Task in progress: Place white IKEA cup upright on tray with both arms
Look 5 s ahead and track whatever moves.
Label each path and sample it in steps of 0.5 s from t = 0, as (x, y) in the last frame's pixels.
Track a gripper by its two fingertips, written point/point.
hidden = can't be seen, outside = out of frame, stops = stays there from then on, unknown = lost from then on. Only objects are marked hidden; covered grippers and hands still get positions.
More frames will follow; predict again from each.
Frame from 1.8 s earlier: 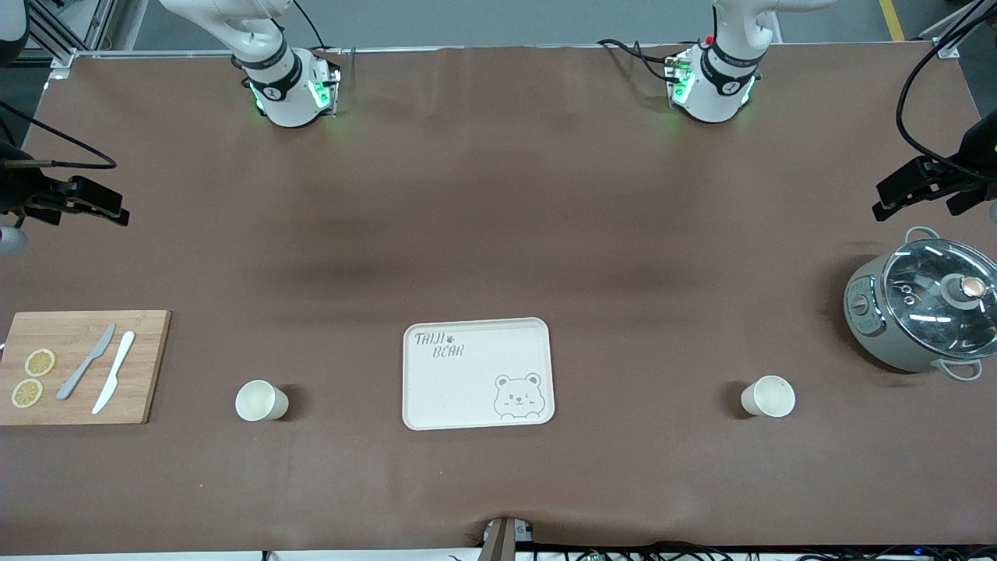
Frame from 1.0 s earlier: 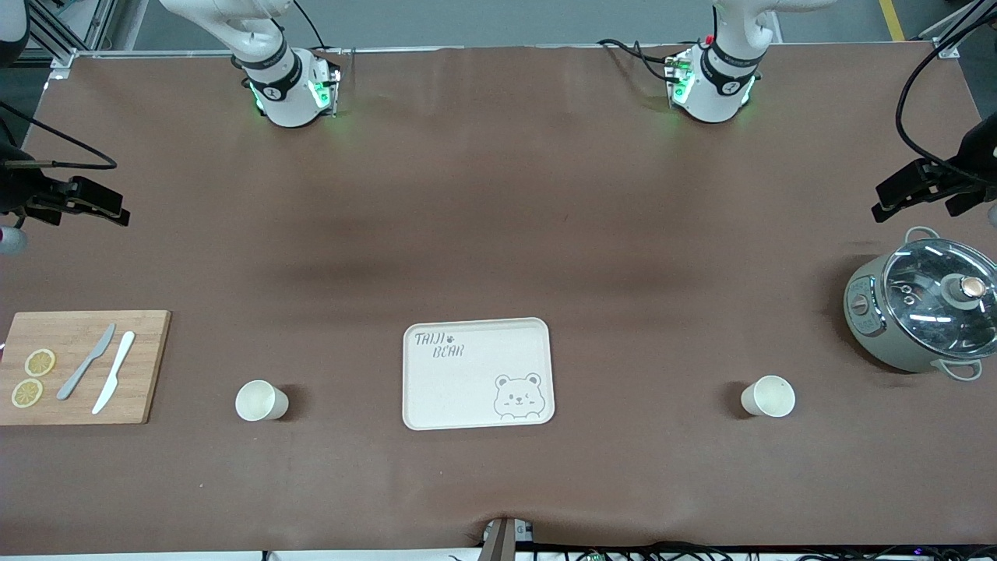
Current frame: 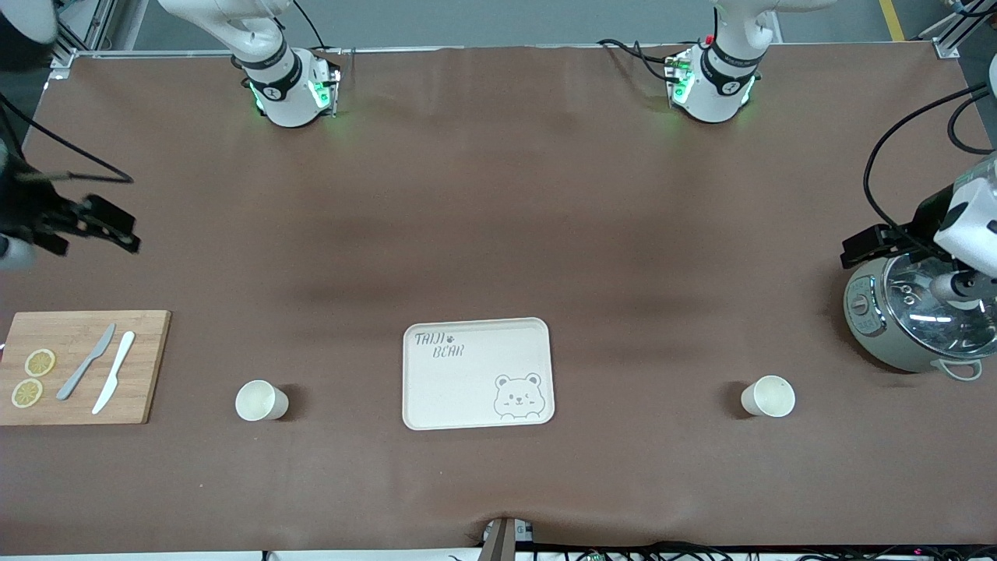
white cup: (262, 400) (262, 400) (262, 400) (262, 400) (263, 400) (263, 400) (263, 402) (263, 403) (269, 403) (275, 403) (282, 402)
robot's left gripper: (846, 264)/(907, 258) (824, 303)/(882, 298) (802, 343)/(856, 339) (785, 369)/(837, 365) (775, 389)/(824, 387) (775, 398)/(821, 396) (762, 400)/(806, 398) (780, 403)/(806, 401) (798, 407)/(799, 407) (813, 404)/(815, 403) (782, 393)/(784, 392)
robot's right gripper: (72, 252)/(137, 249) (136, 339)/(192, 337) (168, 376)/(218, 375) (186, 394)/(232, 396) (195, 406)/(240, 408) (207, 406)/(250, 408) (217, 409)/(258, 411) (228, 411)/(256, 411) (245, 412)/(247, 412) (248, 412)/(249, 412) (270, 400)/(272, 401)

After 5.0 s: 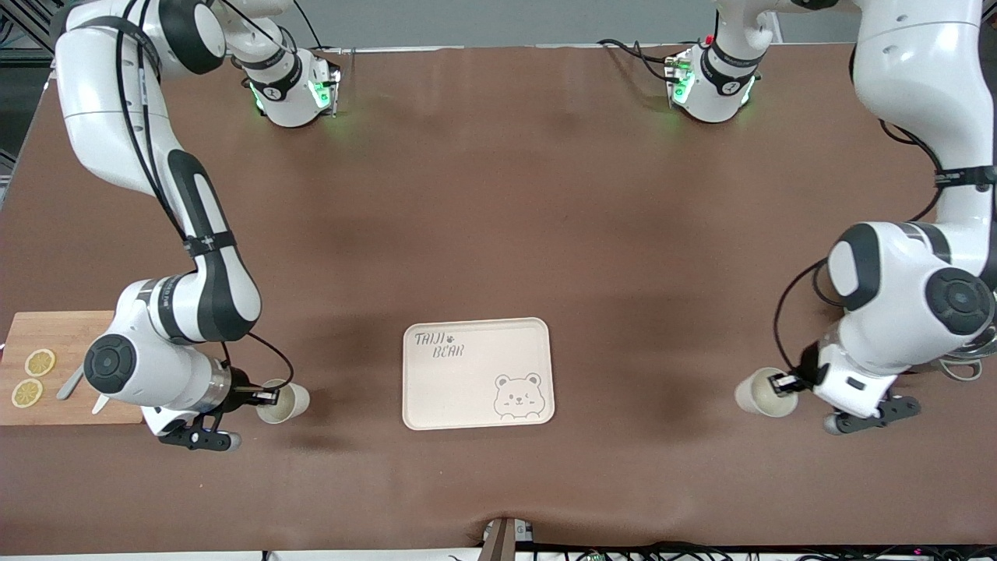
white cup: (282, 402) (356, 386) (389, 379) (409, 376) (418, 377) (426, 375) stops
white cup: (766, 393) (686, 372) (639, 370) (590, 365) (550, 358) (533, 354) stops
robot's left gripper: (779, 392)/(781, 391) (699, 370)/(701, 369) (656, 365)/(657, 364) (595, 356)/(597, 355) (556, 350)/(557, 349) (542, 346)/(544, 345) (539, 348)/(543, 345) (533, 369)/(562, 346) (593, 383)/(629, 352) (694, 379)/(738, 355) (761, 359)/(813, 348)
robot's right gripper: (271, 400)/(273, 400) (342, 382)/(344, 383) (386, 371)/(387, 371) (403, 371)/(404, 371) (410, 372)/(411, 373) (418, 371)/(420, 372) (415, 370)/(423, 374) (398, 367)/(433, 383) (353, 326)/(400, 342) (192, 249)/(252, 254) (53, 223)/(112, 228)

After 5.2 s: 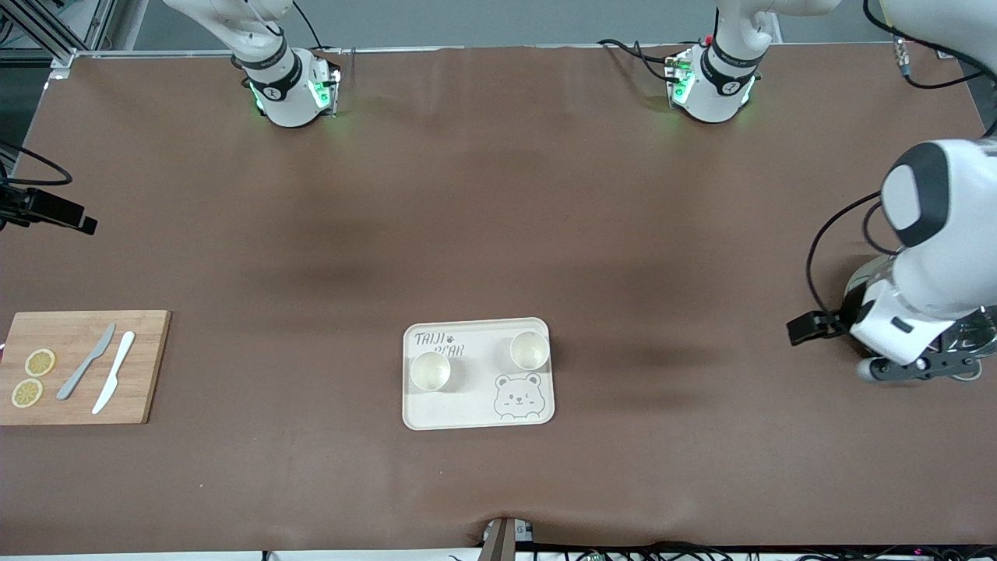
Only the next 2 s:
robot's left gripper: (793, 341)/(848, 335) (846, 294)/(905, 293) (876, 268)/(940, 267) (909, 265)/(977, 262) (911, 265)/(979, 261)

